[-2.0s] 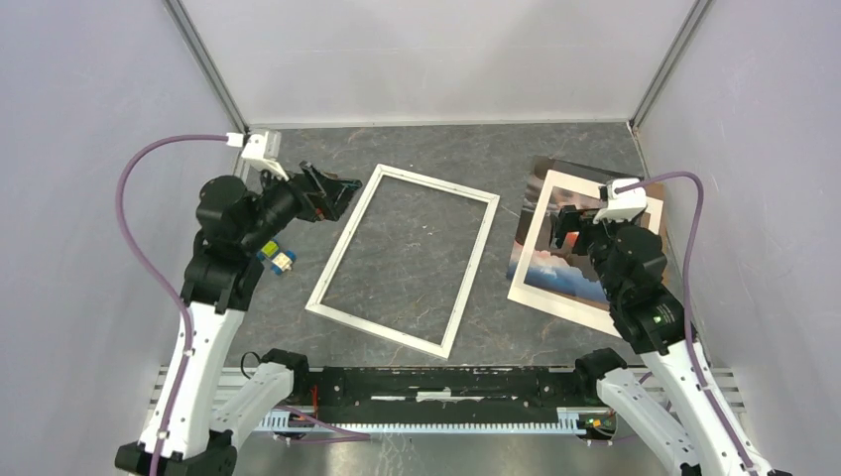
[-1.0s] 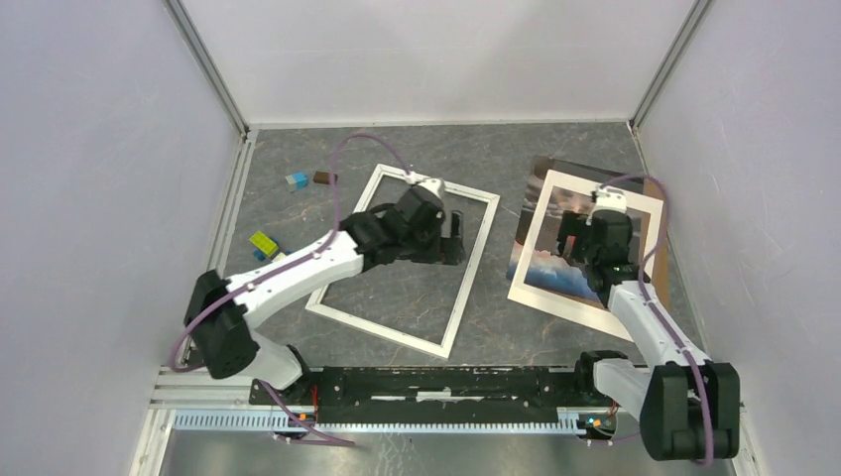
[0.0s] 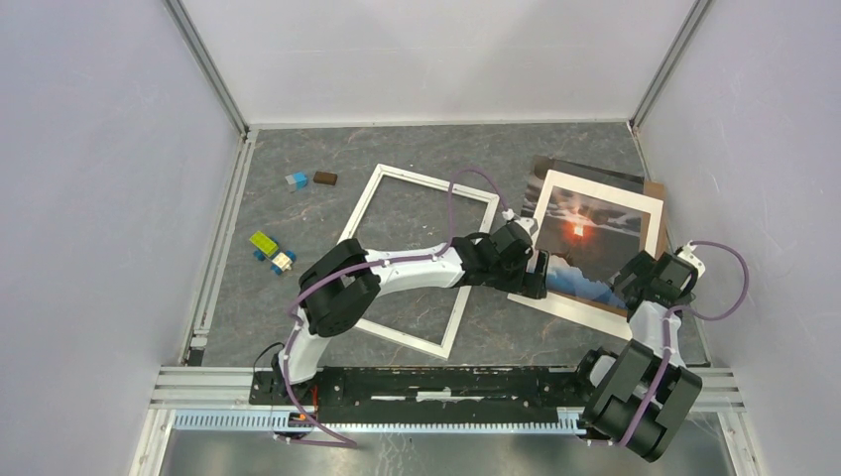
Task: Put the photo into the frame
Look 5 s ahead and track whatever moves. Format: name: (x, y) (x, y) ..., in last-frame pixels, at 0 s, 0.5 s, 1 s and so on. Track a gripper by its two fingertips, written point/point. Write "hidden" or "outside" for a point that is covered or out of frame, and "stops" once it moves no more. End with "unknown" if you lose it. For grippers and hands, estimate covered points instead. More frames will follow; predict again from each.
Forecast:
clear glazing sheet: (585, 246) (585, 246) (585, 246) (585, 246) (586, 245) (586, 243) (586, 243) (577, 239) (515, 237) (455, 252) (440, 256)
robot's left gripper: (511, 284)/(544, 292) (508, 282)/(540, 292) (515, 287)/(544, 294) (515, 287)/(542, 284) (516, 284)/(537, 274) (523, 275)/(536, 268) (525, 273)/(537, 266) (537, 265)/(539, 264) (496, 254)/(496, 254) (405, 273)/(405, 273) (386, 279)/(386, 279)
robot's right gripper: (621, 280)/(649, 306) (621, 284)/(649, 310) (623, 283)/(651, 308) (623, 282)/(651, 308) (622, 283)/(650, 307) (622, 282)/(650, 306) (622, 282)/(650, 306) (618, 280)/(647, 303) (584, 268)/(617, 283) (530, 269)/(558, 271) (510, 280)/(529, 286)

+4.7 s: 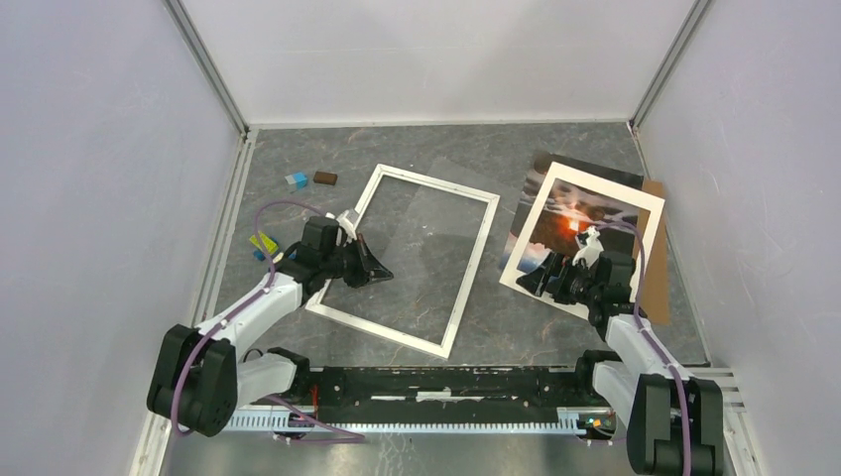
clear glazing sheet: (442, 255) (439, 257) (438, 259) (437, 259) (431, 240) (402, 212) (369, 218) (383, 238) (391, 247) (395, 251) (398, 255)
robot's left gripper: (392, 275)/(392, 275) (388, 282)/(388, 282) (389, 282)/(389, 282) (389, 287)/(389, 287) (356, 251)/(380, 242) (311, 179)/(342, 170) (310, 164)/(345, 158) (326, 180)/(362, 178) (329, 188)/(365, 186) stops
robot's right gripper: (517, 280)/(540, 285) (496, 287)/(512, 294) (493, 279)/(504, 288) (492, 268)/(495, 272) (491, 241)/(491, 241) (435, 192)/(435, 192) (394, 195)/(394, 195) (416, 246)/(416, 246) (427, 252)/(427, 252) (428, 256)/(428, 256) (432, 261)/(432, 261)

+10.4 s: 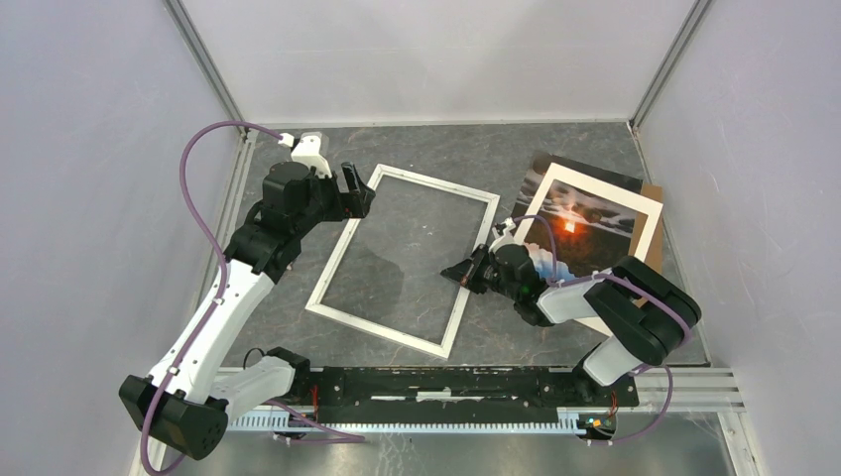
robot's left gripper: (337, 192)/(372, 192) (338, 193)/(372, 192) (338, 193)/(373, 192) (338, 192)/(372, 192) (337, 191)/(372, 190) (401, 213)/(427, 216) (486, 255)/(516, 264) (488, 260)/(520, 266) (491, 274)/(523, 274) (497, 275)/(519, 266) (515, 264)/(527, 254)
robot's right gripper: (443, 271)/(443, 271) (442, 274)/(443, 274) (435, 269)/(450, 275) (438, 271)/(462, 276) (466, 257)/(497, 251) (557, 245)/(593, 250) (590, 268)/(623, 284) (598, 276)/(627, 297) (598, 272)/(627, 293) stops

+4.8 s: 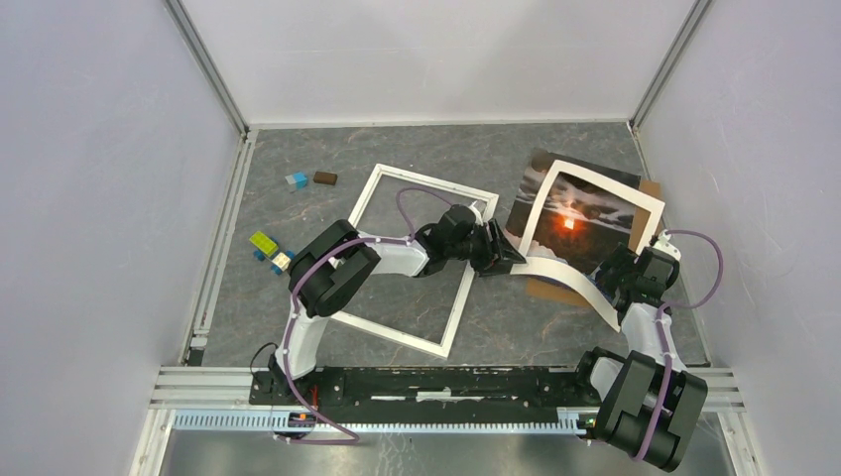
cream mat board: (586, 235) (589, 235) (588, 229) (582, 212) (381, 45) (418, 198) (440, 250) stops
robot's left gripper: (511, 270)/(525, 261) (517, 255)/(528, 243) (523, 250)/(530, 245) (522, 216)/(522, 216) (338, 105)/(338, 105) (386, 246)/(386, 246) (407, 292)/(407, 292) (418, 308)/(418, 308) (425, 312)/(427, 315) (434, 292)/(461, 324) (432, 225)/(468, 252)
robot's right gripper: (597, 270)/(625, 290) (596, 270)/(623, 289) (596, 270)/(623, 289) (600, 260)/(632, 279) (597, 246)/(629, 262) (590, 250)/(622, 264) (574, 252)/(605, 266) (523, 260)/(541, 276) (500, 255)/(511, 268) (500, 263)/(500, 263) (493, 259)/(501, 267)

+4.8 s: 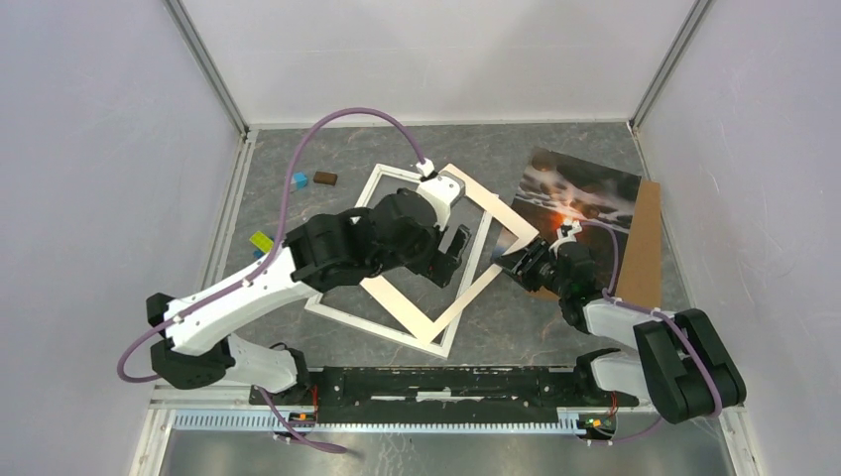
cream mat board: (439, 252) (439, 252) (439, 252) (435, 248) (424, 252) (413, 257) (409, 254) stops
robot's left gripper: (424, 237)/(460, 262) (433, 209)/(469, 238) (417, 214)/(453, 242) stops
robot's right gripper: (495, 259)/(502, 267) (491, 258)/(501, 269) (490, 259)/(497, 268) (489, 255)/(489, 255) (484, 236)/(484, 236) (475, 250)/(475, 250) (474, 241)/(474, 241) (463, 238)/(463, 238) (459, 240)/(459, 240) (458, 241)/(464, 245) (456, 242)/(476, 247)

